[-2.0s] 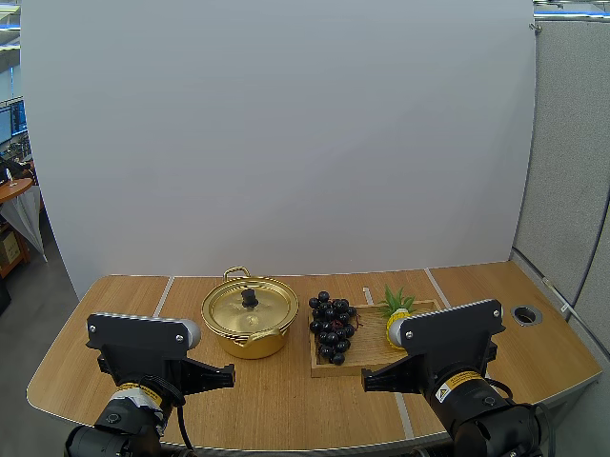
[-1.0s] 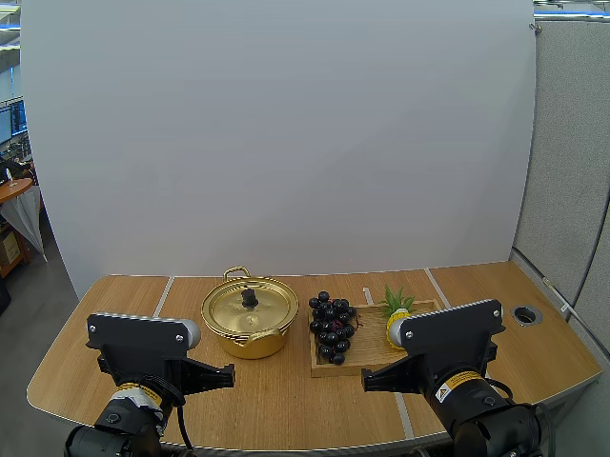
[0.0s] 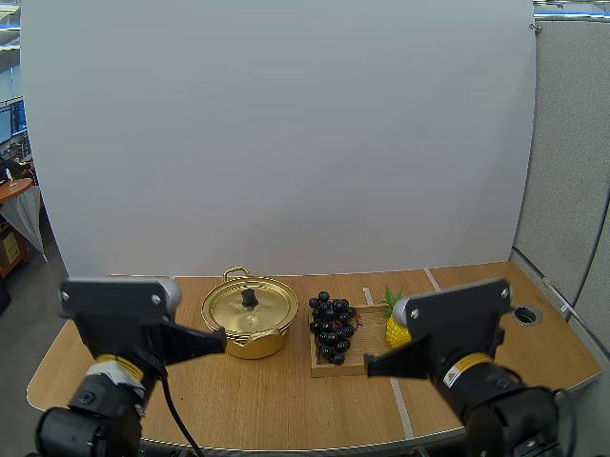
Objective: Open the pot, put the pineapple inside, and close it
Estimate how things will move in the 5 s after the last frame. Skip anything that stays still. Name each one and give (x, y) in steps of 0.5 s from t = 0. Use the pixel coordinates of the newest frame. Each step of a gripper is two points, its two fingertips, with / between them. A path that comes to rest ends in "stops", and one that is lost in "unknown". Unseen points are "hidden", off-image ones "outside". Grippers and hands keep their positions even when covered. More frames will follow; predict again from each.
gold pot lid with black knob: (250, 307) (250, 307) (250, 307) (250, 307) (250, 307) (250, 307) (250, 307) (250, 307) (250, 307) (249, 307) (245, 284)
left gripper: (160, 290)/(166, 290) (136, 255)/(143, 255) (144, 265)/(151, 265) (172, 272)/(180, 268) (191, 301)/(209, 273) (201, 320)/(224, 285) (217, 317)/(241, 288) (229, 307)/(256, 286) (236, 298)/(265, 285) (239, 303)/(264, 294) (241, 279)/(252, 276)
right gripper: (417, 308)/(423, 308) (437, 259)/(444, 257) (442, 259)/(451, 255) (430, 280)/(437, 266) (416, 313)/(411, 271) (409, 322)/(401, 273) stops

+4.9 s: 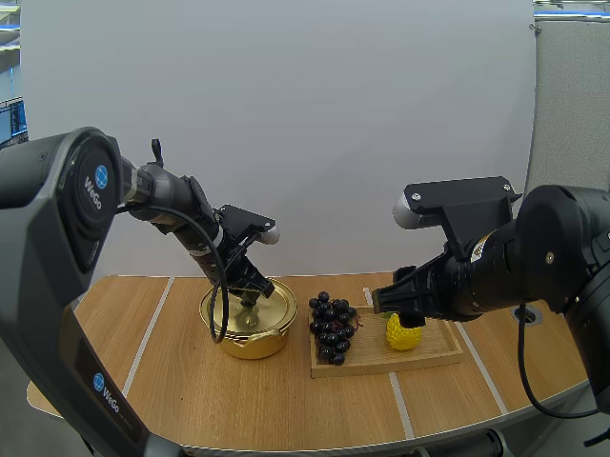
gold pot lid with black knob: (248, 307) (236, 195) (220, 88) (193, 0) stops
yellow toy pineapple: (401, 322) (401, 322) (401, 322) (401, 322) (401, 322) (401, 322) (401, 322) (401, 322) (401, 322) (401, 322) (403, 271)
left gripper: (244, 301)/(254, 298) (231, 190)/(241, 186) (214, 84)/(225, 80) (186, 0)/(197, 0) stops
right gripper: (408, 323)/(400, 273) (408, 323)/(400, 273) (408, 323)/(400, 273) (407, 323)/(399, 273) (399, 309)/(404, 269) (388, 310)/(419, 288) (386, 319)/(423, 306) (383, 327)/(423, 318) (382, 339)/(423, 330) (384, 341)/(420, 333) (386, 289)/(421, 281)

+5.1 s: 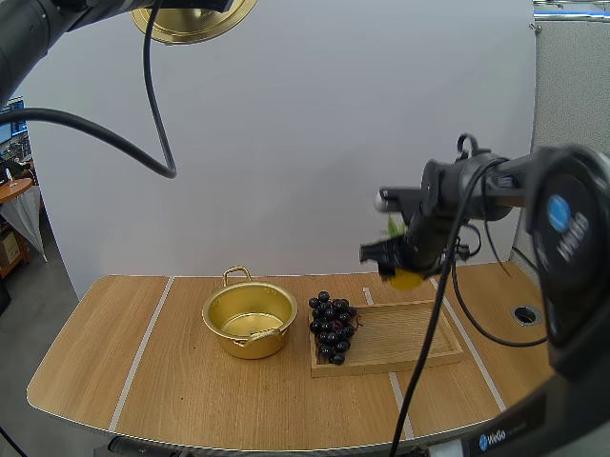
yellow toy pineapple: (403, 258) (342, 265) (281, 271) (245, 281) (248, 296) (251, 310) (252, 318) stops
right gripper: (386, 276)/(421, 268) (330, 288)/(361, 274) (274, 300)/(301, 280) (240, 311)/(266, 288) (241, 321)/(268, 299) (242, 330)/(270, 311) (240, 334)/(274, 315) (242, 328)/(277, 307) (268, 304)/(272, 269) (295, 298)/(277, 258) (333, 350)/(319, 335)

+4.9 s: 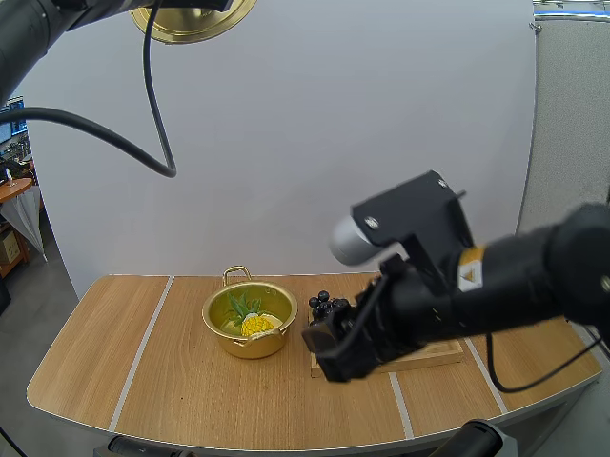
gold pot lid with black knob: (193, 0) (193, 0) (193, 0) (198, 2) (223, 72) (234, 133) (241, 187) (245, 268) (246, 293) (249, 304) (251, 307)
left gripper: (186, 0)/(197, 0) (186, 0)/(197, 0) (186, 0)/(197, 0) (190, 0)/(201, 0) (213, 64)/(225, 61) (224, 122)/(237, 118) (234, 179)/(245, 175) (239, 263)/(251, 259) (241, 288)/(252, 284) (245, 299)/(256, 295) (245, 302)/(257, 301)
right gripper: (326, 351)/(309, 334) (362, 344)/(359, 336) stops

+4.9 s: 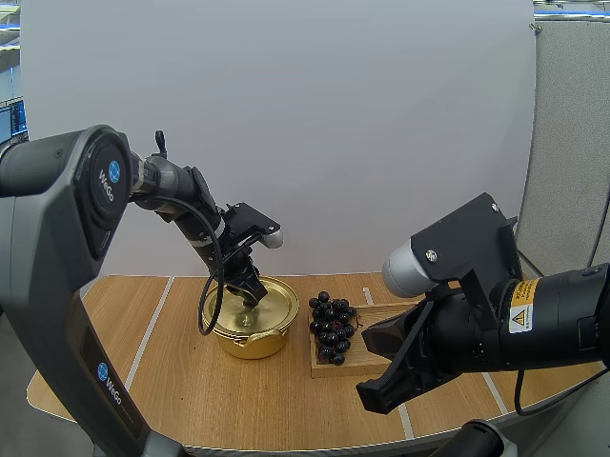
left gripper: (246, 303)/(256, 299) (242, 300)/(262, 308) (238, 295)/(265, 312) (238, 270)/(260, 281) (238, 217)/(250, 214) (214, 189)/(223, 181) (197, 223)/(207, 223) (169, 189)/(180, 192) (165, 229)/(174, 230) (173, 289)/(181, 289) (179, 314)/(186, 315)
right gripper: (366, 342)/(363, 334) (366, 342)/(363, 334) (366, 342)/(363, 334) (366, 342)/(363, 334) (368, 340)/(365, 332) (378, 333)/(376, 324) (393, 307)/(393, 298) (407, 235)/(410, 225) (403, 268)/(410, 266) (419, 305)/(425, 304) (413, 332)/(418, 331)

